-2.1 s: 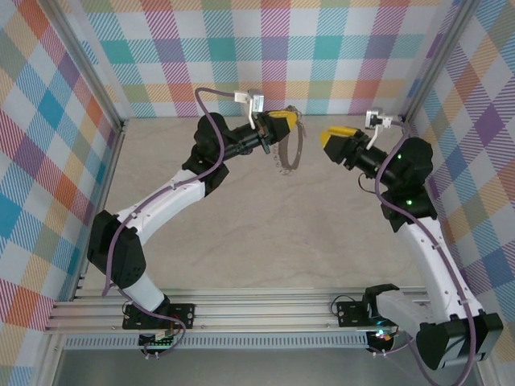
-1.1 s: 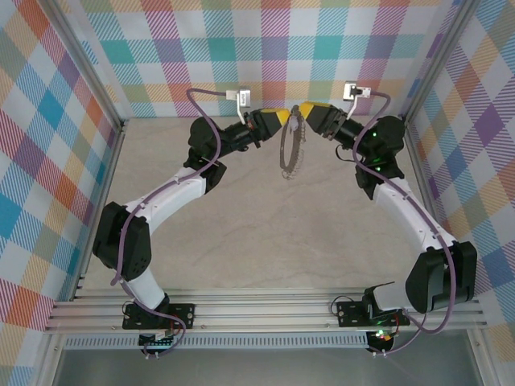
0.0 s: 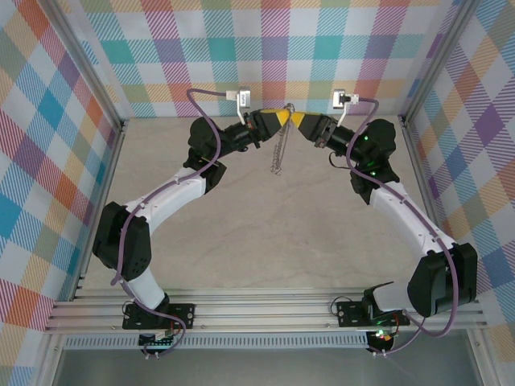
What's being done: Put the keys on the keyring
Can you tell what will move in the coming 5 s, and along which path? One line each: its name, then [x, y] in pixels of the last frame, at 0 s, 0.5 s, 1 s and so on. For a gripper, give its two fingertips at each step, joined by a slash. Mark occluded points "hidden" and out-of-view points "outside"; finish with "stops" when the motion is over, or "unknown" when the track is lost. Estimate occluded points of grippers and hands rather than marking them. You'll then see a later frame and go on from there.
robot's left gripper: [286, 112]/[286, 112] [286, 112]/[286, 112] [285, 112]/[286, 112] [282, 111]/[283, 112] [267, 98]/[270, 102] [275, 101]/[275, 107] [276, 109]/[275, 114] [279, 110]/[278, 115] [283, 111]/[283, 116] [284, 115]/[284, 118] [286, 116]/[285, 118]

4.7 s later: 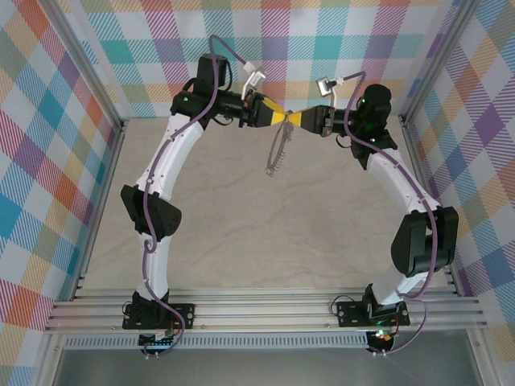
large metal ring with small keyrings: [280, 144] [285, 145] [288, 145] [290, 144] [292, 143] [289, 137] [286, 141] [287, 145] [288, 145] [289, 144] [286, 139]
key with pink tag: [288, 131] [291, 133] [294, 131] [298, 123] [298, 118] [293, 118] stops
robot's left gripper: [285, 115]/[284, 118] [286, 117]/[286, 117] [294, 122]/[294, 122] [291, 111]/[291, 111] [289, 110]/[289, 111] [286, 103]/[287, 103] [288, 113]/[289, 113] [289, 117]/[289, 117] [289, 117]/[289, 117] [288, 117]/[288, 117] [286, 111]/[286, 111]
robot's right gripper: [290, 118]/[290, 118] [290, 118]/[290, 118] [295, 126]/[295, 126] [297, 131]/[298, 131] [299, 135]/[299, 135] [302, 144]/[304, 142] [310, 94]/[314, 95] [297, 107]/[302, 110] [295, 115]/[296, 116] [295, 122]/[295, 122] [293, 117]/[293, 117]

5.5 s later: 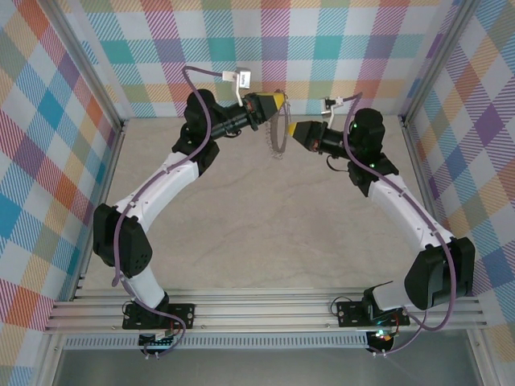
key with pink tag: [286, 111] [286, 110] [287, 109] [287, 112] [286, 115] [286, 117] [282, 124] [284, 126] [285, 120] [288, 117] [289, 118]
robot's right gripper: [287, 129]/[287, 129] [298, 121]/[300, 122] [299, 116]/[305, 114] [291, 117]/[297, 114] [287, 115]/[290, 111] [287, 112]/[287, 112] [281, 116]/[281, 116] [281, 117]/[282, 117] [280, 128]/[284, 126] [303, 123]/[310, 119] [295, 99]/[299, 99]

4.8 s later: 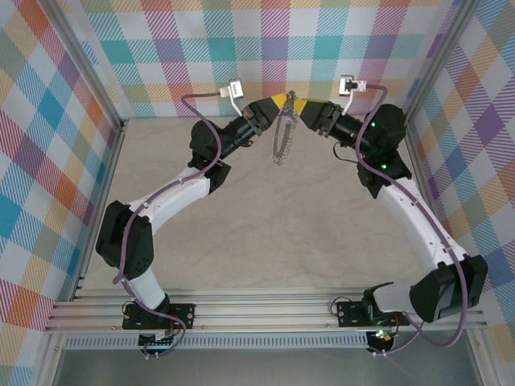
large metal ring with small keyrings: [284, 128] [283, 129] [283, 129] [282, 129] [282, 129] [282, 131] [285, 137] [286, 146] stops
key with pink tag: [290, 117] [289, 118] [288, 118] [289, 117] [289, 117] [289, 119] [291, 124] [294, 131] [295, 130] [295, 133] [297, 134]
robot's left gripper: [285, 96]/[285, 96] [285, 96]/[285, 96] [285, 96]/[285, 96] [285, 96]/[285, 96] [285, 96]/[285, 96] [285, 96]/[286, 97] [268, 85]/[271, 89] [282, 103]/[283, 108] [284, 109]/[284, 113] [291, 112]/[291, 116] [291, 115]/[291, 116]
robot's right gripper: [297, 102]/[301, 101] [296, 96]/[299, 96] [295, 97]/[296, 97] [289, 99]/[291, 99] [288, 98]/[289, 98] [289, 98]/[289, 98] [295, 105]/[295, 105] [294, 113]/[294, 113] stops

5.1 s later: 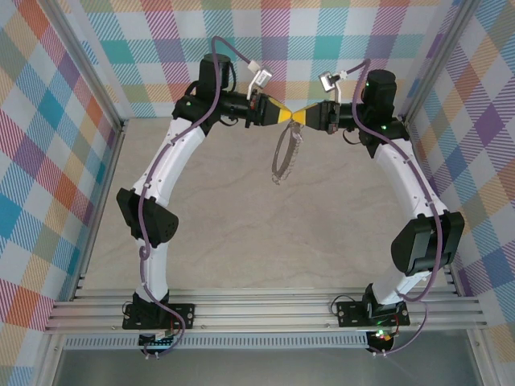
large metal ring with small keyrings: [286, 149] [291, 139] [295, 129] [291, 133] [287, 137] [286, 136] [287, 134] [287, 132] [287, 130] stops
key with pink tag: [297, 134] [298, 129] [299, 125] [297, 124] [294, 124] [289, 125] [284, 127] [285, 124] [289, 119] stops
robot's left gripper: [291, 116]/[291, 116] [296, 117]/[296, 117] [295, 107]/[295, 107] [295, 103]/[295, 103] [295, 103]/[295, 103] [293, 103]/[293, 103] [291, 106]/[292, 106] [283, 100]/[283, 100] [285, 93]/[285, 93] [287, 94]/[287, 94] [289, 94]/[289, 94]
robot's right gripper: [294, 117]/[294, 117] [294, 121]/[294, 120] [303, 125]/[304, 123] [314, 115]/[317, 114] [298, 119]/[300, 117] [293, 122]/[293, 122] [286, 124]/[286, 124] [297, 127]/[301, 126] [307, 101]/[311, 100] [304, 93]/[305, 91] [296, 97]/[297, 95]

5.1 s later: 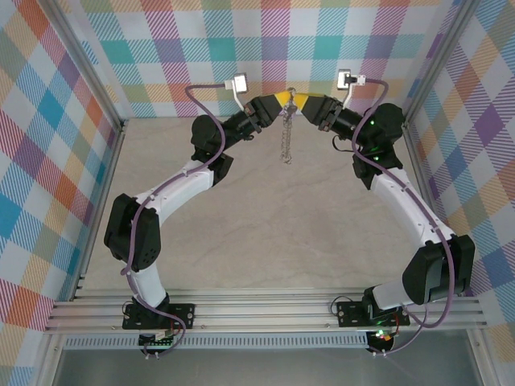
large metal ring with small keyrings: [288, 126] [291, 128] [294, 133] [299, 141] [298, 143] stops
key with pink tag: [288, 115] [293, 116] [296, 121] [299, 127] stops
robot's left gripper: [289, 94]/[289, 94] [290, 94]/[290, 94] [286, 91]/[289, 96] [289, 104]/[290, 109] [293, 108]/[293, 112] [299, 111]/[300, 114] stops
robot's right gripper: [295, 97]/[296, 96] [294, 97]/[294, 97] [302, 103]/[302, 103] [302, 113]/[302, 113] [301, 113]/[301, 113] [301, 114]/[301, 114] [301, 113]/[301, 112] [324, 122]/[328, 119] [307, 136]/[311, 131] [296, 137]/[300, 132] [298, 134]/[298, 134]

